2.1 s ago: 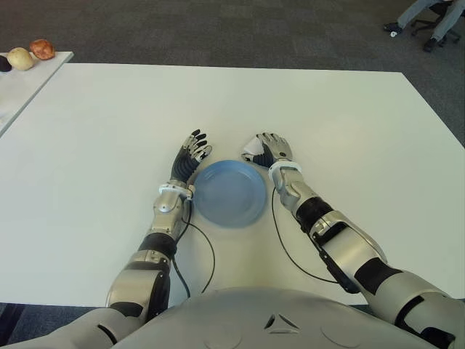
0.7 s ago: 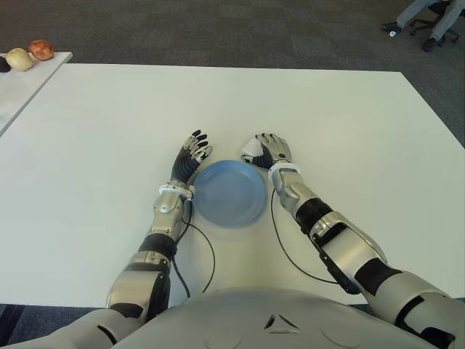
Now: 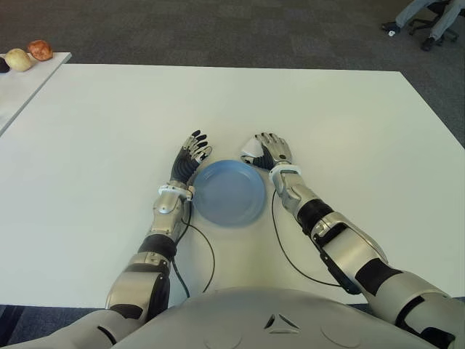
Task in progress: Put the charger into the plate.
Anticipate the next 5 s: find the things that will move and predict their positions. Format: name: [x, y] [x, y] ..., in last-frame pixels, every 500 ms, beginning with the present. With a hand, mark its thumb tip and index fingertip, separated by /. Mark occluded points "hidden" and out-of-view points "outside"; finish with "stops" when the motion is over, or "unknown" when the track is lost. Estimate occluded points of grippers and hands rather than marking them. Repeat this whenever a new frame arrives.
white charger: [255, 148] [255, 148] [255, 148] [255, 148] [255, 148] [255, 148] [255, 148] [257, 148] [259, 137] [257, 132] [256, 135]
right robot hand: [241, 156]/[256, 135] [242, 156]/[256, 133] [242, 155]/[258, 132] [243, 154]/[261, 137] [243, 156]/[261, 138] [243, 156]/[261, 138] [243, 156]/[261, 138] [245, 156]/[262, 137] [247, 148]/[263, 126] [244, 145]/[260, 120] [242, 148]/[258, 122]

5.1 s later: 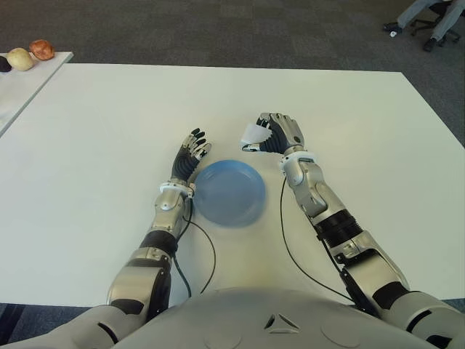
white charger: [256, 135] [254, 138] [250, 151] [247, 161] [244, 171] [242, 178] [239, 184] stops
right robot hand: [242, 149]/[258, 122] [240, 152]/[255, 124] [238, 165]/[251, 137] [235, 175]/[248, 146] [232, 184]/[245, 154] [231, 191]/[238, 156] [226, 192]/[231, 154] [224, 191]/[228, 154] [225, 189]/[230, 153] [233, 172]/[244, 137] [249, 144]/[265, 118]

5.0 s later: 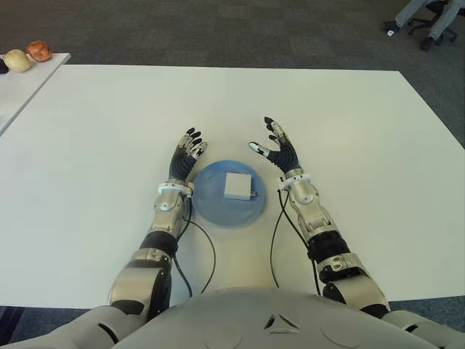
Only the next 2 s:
right robot hand: [249, 144]/[265, 118] [247, 147]/[264, 121] [244, 154]/[260, 129] stops

